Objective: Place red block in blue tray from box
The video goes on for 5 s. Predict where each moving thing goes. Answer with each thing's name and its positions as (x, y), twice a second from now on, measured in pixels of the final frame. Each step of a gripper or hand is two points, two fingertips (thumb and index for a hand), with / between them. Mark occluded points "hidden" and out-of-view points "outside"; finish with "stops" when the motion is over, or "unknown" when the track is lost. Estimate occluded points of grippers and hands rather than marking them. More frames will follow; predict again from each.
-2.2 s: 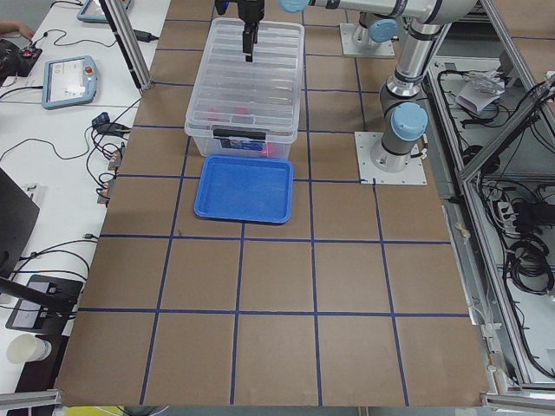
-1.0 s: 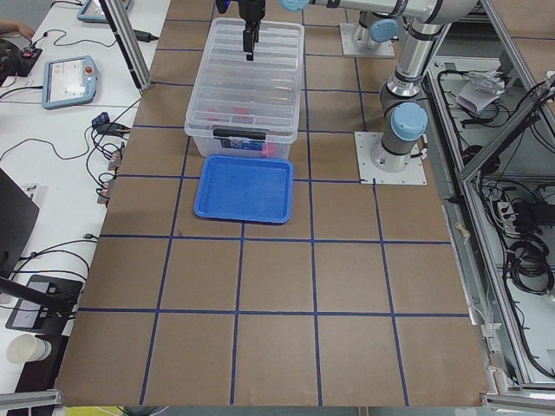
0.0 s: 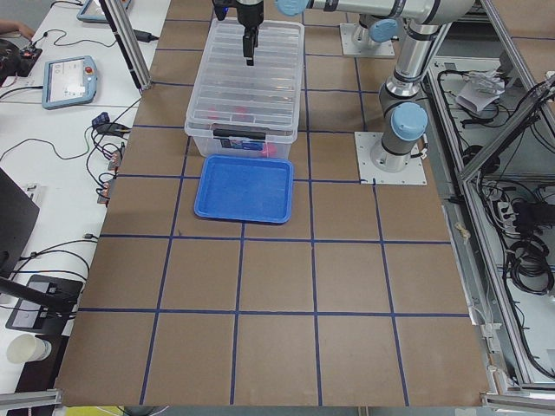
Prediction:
clear plastic box lid: (250, 72) (251, 58) (253, 47) (254, 38) stops
human hand: (29, 38)/(33, 41) (29, 38)/(33, 41) (29, 38)/(33, 41) (29, 38)/(33, 41) (31, 33)/(36, 34) (33, 28)/(39, 26) (35, 26)/(41, 23) outside outside outside outside
robot's left gripper: (250, 66)/(254, 49) (251, 65)/(254, 48) (251, 65)/(255, 48) (251, 73)/(255, 56) (244, 92)/(249, 75) (242, 108)/(247, 91) (242, 120)/(245, 103) (245, 130)/(246, 113) (248, 138)/(250, 121) (249, 142)/(250, 126) (248, 140)/(249, 132)
robot's right gripper: (253, 25)/(253, 13) (253, 17)/(253, 2) (252, 5)/outside outside outside outside stops

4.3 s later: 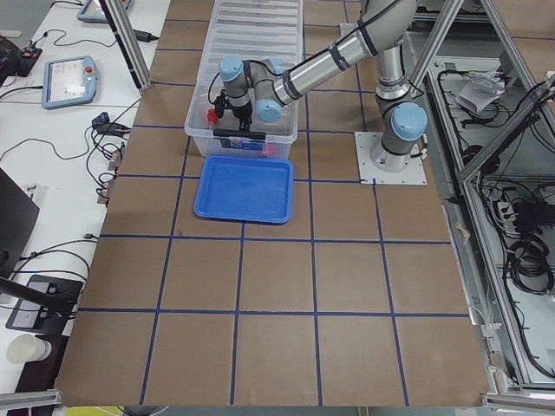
red block: hidden hidden hidden (232, 122) (229, 120) (226, 120) (227, 141) (228, 163) (231, 180) (233, 191) (233, 191)
robot's left gripper: (248, 140)/(250, 124) (250, 141)/(250, 131) (247, 138)/(247, 132) (239, 121)/(240, 115) (238, 100)/(239, 93) (235, 128)/(237, 121) (235, 160)/(238, 151) (237, 173)/(239, 165) (237, 186)/(239, 178) (233, 180)/(238, 160) (238, 119)/(244, 99)

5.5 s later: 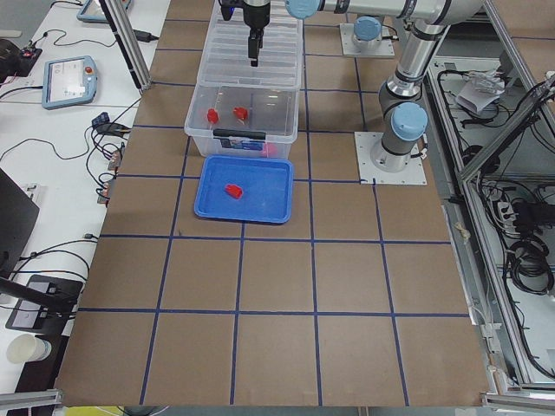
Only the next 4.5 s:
clear plastic box lid: (254, 38) (254, 38) (254, 38) (253, 42) (252, 56) (251, 67) (250, 69) stops
robot's right gripper: outside outside outside (267, 0)/outside (263, 11)/(266, 0) (263, 20)/(265, 8) (262, 15)/(264, 3) outside stops

